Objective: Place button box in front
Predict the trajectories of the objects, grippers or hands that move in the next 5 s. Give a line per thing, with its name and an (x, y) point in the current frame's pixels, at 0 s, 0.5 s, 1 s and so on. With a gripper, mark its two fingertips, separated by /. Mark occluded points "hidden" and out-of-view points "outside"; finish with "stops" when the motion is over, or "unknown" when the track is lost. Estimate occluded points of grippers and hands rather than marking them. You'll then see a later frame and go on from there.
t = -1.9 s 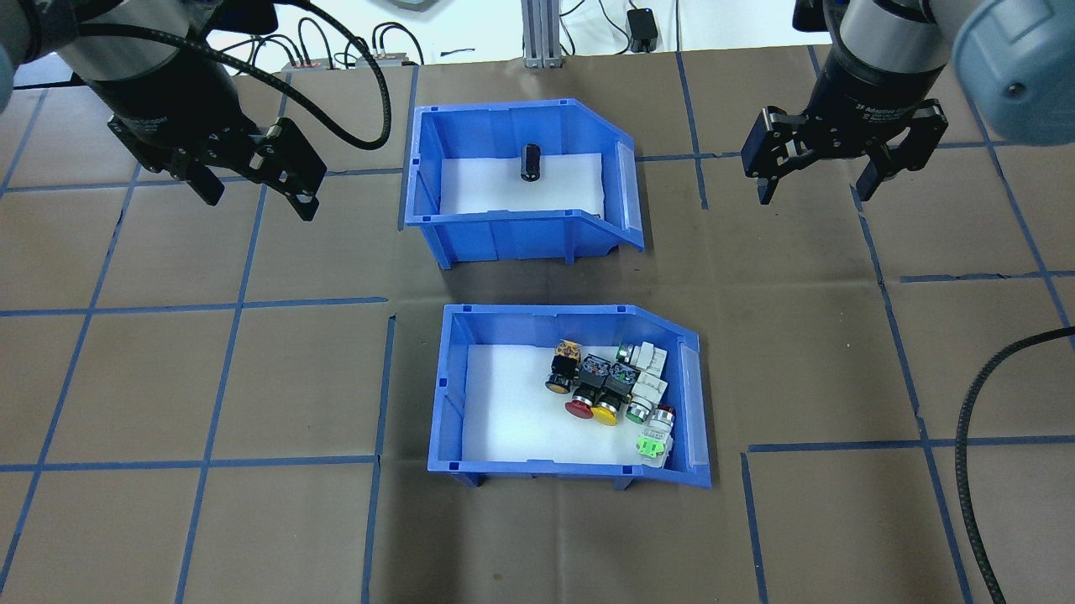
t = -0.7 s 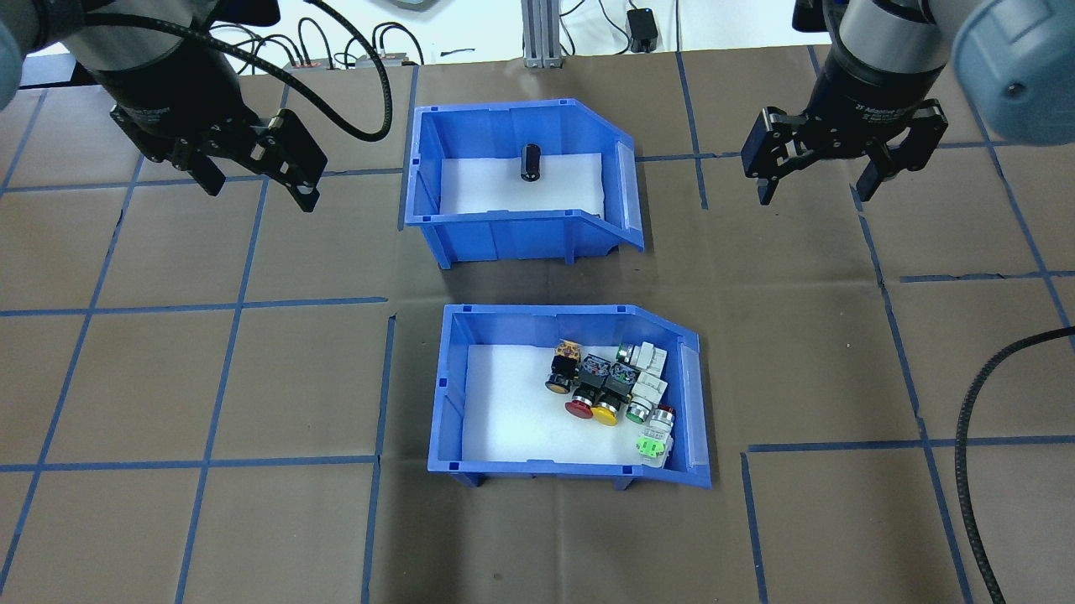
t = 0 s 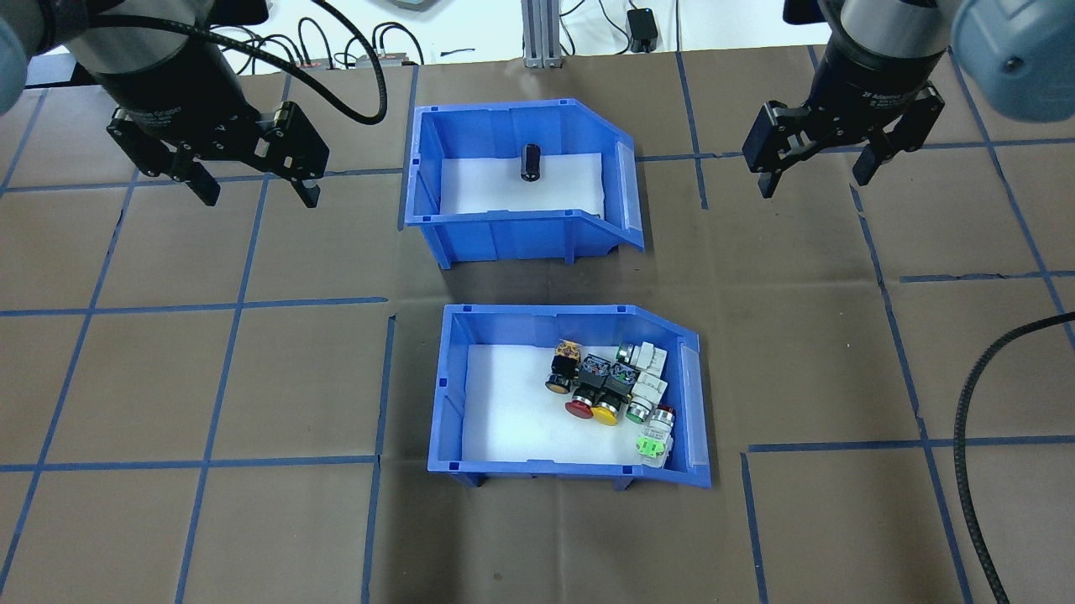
blue bin with push buttons: (568, 394) (568, 394) (568, 394) (568, 394) (568, 394) (568, 394) (568, 394) (568, 394) (568, 394) (568, 393) (558, 356)
blue bin with black capacitors: (522, 181) (522, 181) (522, 181) (522, 181) (522, 181) (522, 181) (522, 181) (522, 181) (522, 181) (528, 174) (586, 132)
robot's left gripper: (219, 198)/(311, 200) (233, 219)/(324, 201) (262, 249)/(344, 207) (347, 332)/(401, 266) (424, 409)/(451, 332) (469, 456)/(476, 375) (506, 492)/(511, 411) (523, 510)/(525, 432) (529, 505)/(529, 464) (537, 474)/(537, 474) (516, 432)/(516, 432)
robot's right gripper: (767, 190)/(856, 179) (746, 143)/(817, 113) (724, 139)/(764, 89) (636, 153)/(652, 96) (540, 171)/(547, 115) (495, 202)/(500, 149) (490, 242)/(494, 191) (494, 259)/(497, 213) (497, 234)/(498, 225) (506, 219)/(506, 218) (566, 175)/(565, 174)

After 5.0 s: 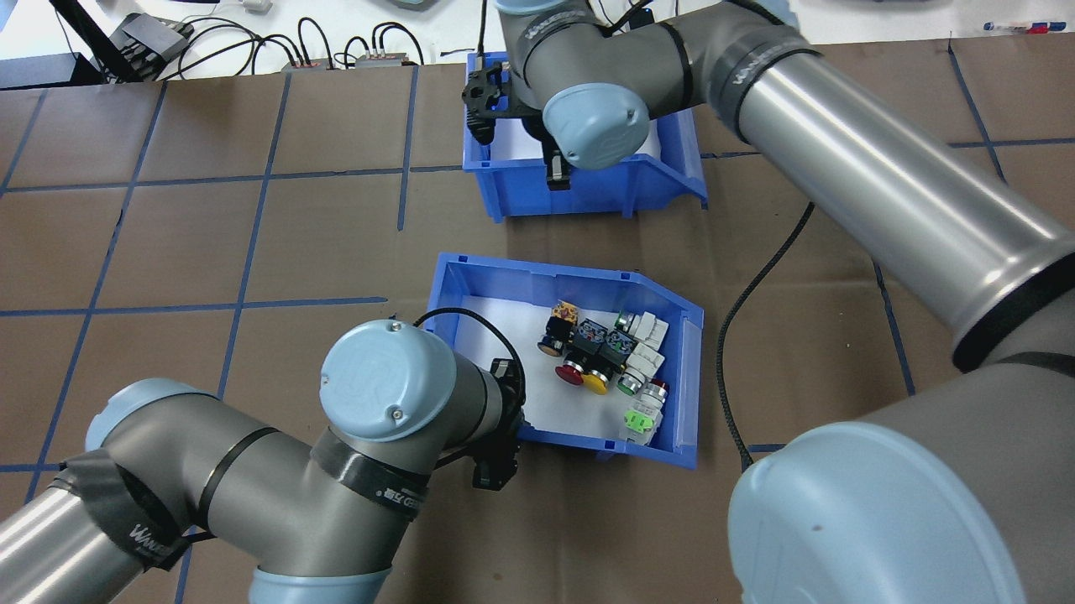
blue bin with push buttons: (561, 357) (462, 317) (391, 270) (365, 216) (397, 181) (470, 168) (529, 168) (536, 183) stops
blue bin with black capacitors: (581, 133) (712, 110) (828, 118) (907, 165) (933, 209) (941, 217) (942, 218) (942, 218) (937, 221) (907, 265) (841, 311)
robot's left gripper: (519, 434)/(519, 434) (408, 385)/(408, 385) (317, 342)/(317, 342) (296, 259)/(296, 259) (347, 235)/(347, 235) (431, 218)/(433, 212) (507, 225)/(510, 199) (515, 230)/(522, 173) (507, 223)/(516, 160) (425, 230)/(456, 164) (318, 251)/(387, 195)
robot's right gripper: (562, 177)/(562, 176) (688, 142)/(688, 141) (828, 161)/(828, 160) (912, 222)/(911, 221) (941, 277)/(941, 275) (955, 281)/(954, 280) (955, 282)/(955, 281) (955, 282)/(955, 281) (954, 284)/(953, 283) (922, 331)/(922, 330) (851, 383)/(851, 382)

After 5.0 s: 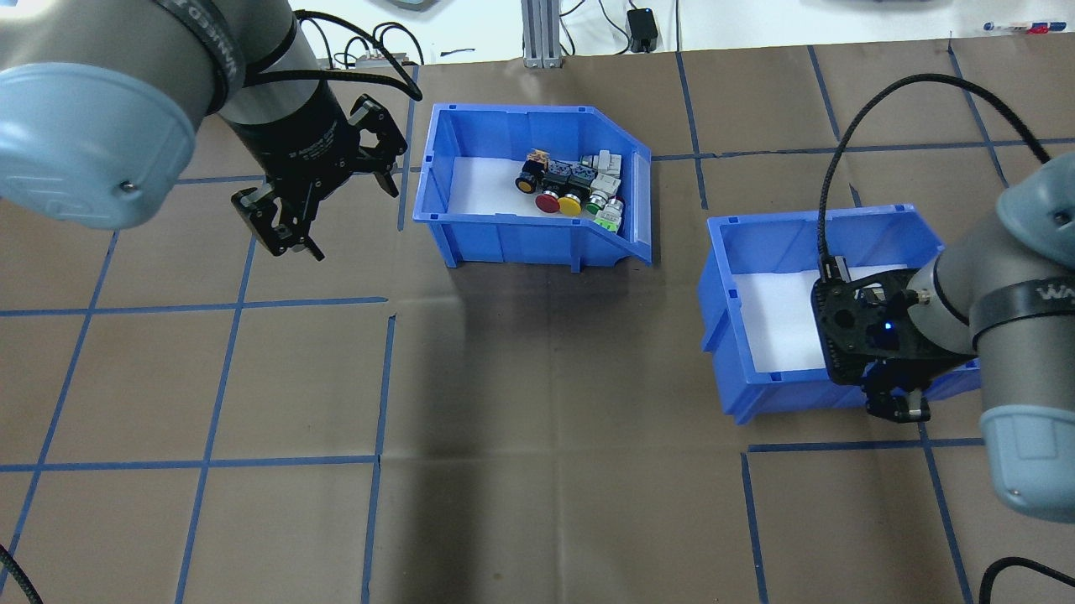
blue bin with black capacitors: (843, 310) (772, 331) (699, 350) (639, 365) (623, 376) (618, 381) stops
robot's left gripper: (321, 250)/(389, 194) (277, 247)/(369, 221) (272, 227)/(366, 229) (254, 208)/(350, 214) (252, 209)/(348, 219) (249, 218)/(343, 229) (240, 222)/(334, 231) stops
robot's right gripper: (854, 383)/(854, 381) (766, 405)/(766, 404) (681, 423)/(681, 422) (617, 440)/(617, 438) (599, 454)/(599, 453) (595, 496)/(592, 418) (585, 476)/(583, 397) (594, 410)/(600, 331) (652, 328)/(679, 256) (711, 235)/(775, 193) (735, 190)/(817, 187)

